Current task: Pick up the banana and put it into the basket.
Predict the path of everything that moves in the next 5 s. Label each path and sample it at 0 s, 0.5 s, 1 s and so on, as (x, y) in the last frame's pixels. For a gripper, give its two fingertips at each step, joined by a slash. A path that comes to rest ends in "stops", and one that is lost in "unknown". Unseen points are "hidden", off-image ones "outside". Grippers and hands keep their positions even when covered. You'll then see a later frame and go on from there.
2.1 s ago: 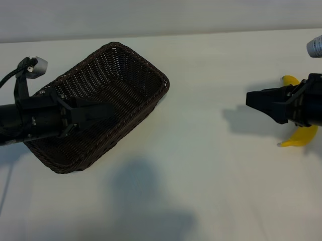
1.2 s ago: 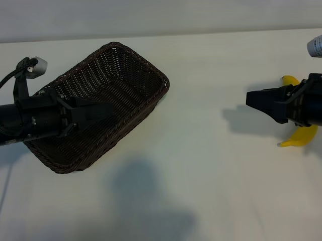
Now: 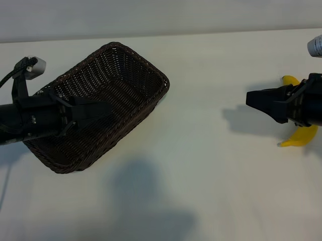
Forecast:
robot's left gripper: (100, 110)/(109, 108) (92, 109)/(102, 108) (56, 135)/(70, 132) (35, 150)/(52, 145) (30, 157)/(54, 149) (14, 164)/(39, 154) (14, 155)/(39, 144) (14, 152)/(38, 140) (23, 150)/(46, 137) (32, 152)/(53, 138) (35, 150)/(54, 137)

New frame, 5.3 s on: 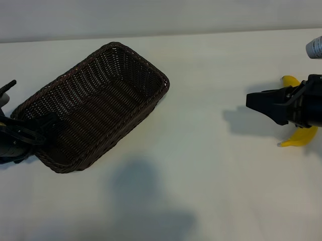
dark brown wicker basket: (91, 107) (99, 114) (98, 109) (109, 104) (120, 99) (137, 98) (149, 94) (149, 100) (147, 104) (147, 106) (148, 107)
robot's left gripper: (38, 148)/(50, 139) (41, 142)/(46, 138) (39, 137)/(44, 133) (36, 131)/(42, 128) (42, 112)/(48, 109) (75, 102)/(80, 100) (87, 97)/(92, 95) (91, 99)/(96, 98) (88, 102)/(93, 100) (89, 106)/(95, 104) (89, 108)/(98, 106)

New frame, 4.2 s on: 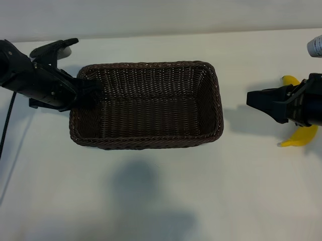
robot's left gripper: (89, 105)/(94, 104) (90, 106)/(95, 105) (87, 110)/(101, 106) (78, 110)/(98, 106) (67, 98)/(89, 94) (33, 113)/(59, 112) outside/(19, 130) outside/(15, 182) outside outside outside

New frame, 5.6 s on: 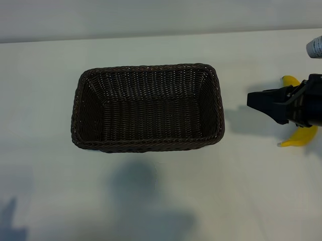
robot's right gripper: (251, 100)/(264, 98) (253, 99)/(266, 97) (255, 98)/(269, 95) (273, 77)/(290, 73) (283, 85)/(302, 81) (287, 88)/(312, 84) (291, 93)/(316, 90) (289, 103)/(313, 101) (314, 102)/outside (306, 104)/outside (301, 109)/outside

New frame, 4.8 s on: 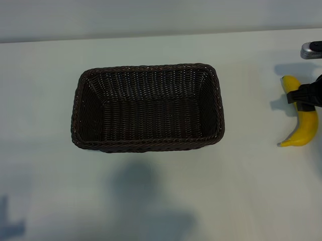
yellow banana: (304, 112) (304, 112) (306, 107) (306, 101) (273, 85) (228, 73) (191, 74) (177, 89) (163, 104) (159, 109) (156, 107)
robot's right gripper: (302, 108)/outside (298, 114)/outside (300, 114)/(317, 113) (301, 101)/(319, 99) (274, 79)/(291, 74) (221, 82)/(236, 73) (179, 72)/(193, 59) (170, 80)/(182, 66) (157, 108)/(164, 91) (158, 115)/(163, 98) (154, 111)/(159, 94)

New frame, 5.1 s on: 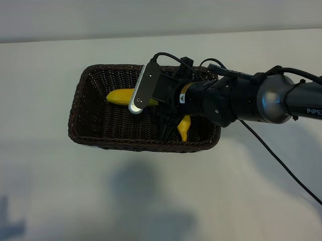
yellow banana: (156, 107) (158, 105) (161, 109) (162, 113) stops
robot's right gripper: (154, 110)/(159, 93) (153, 110)/(159, 93) (152, 111)/(159, 90) (176, 81)/(186, 60) (255, 66)/(273, 55) (312, 78)/outside outside outside outside outside outside

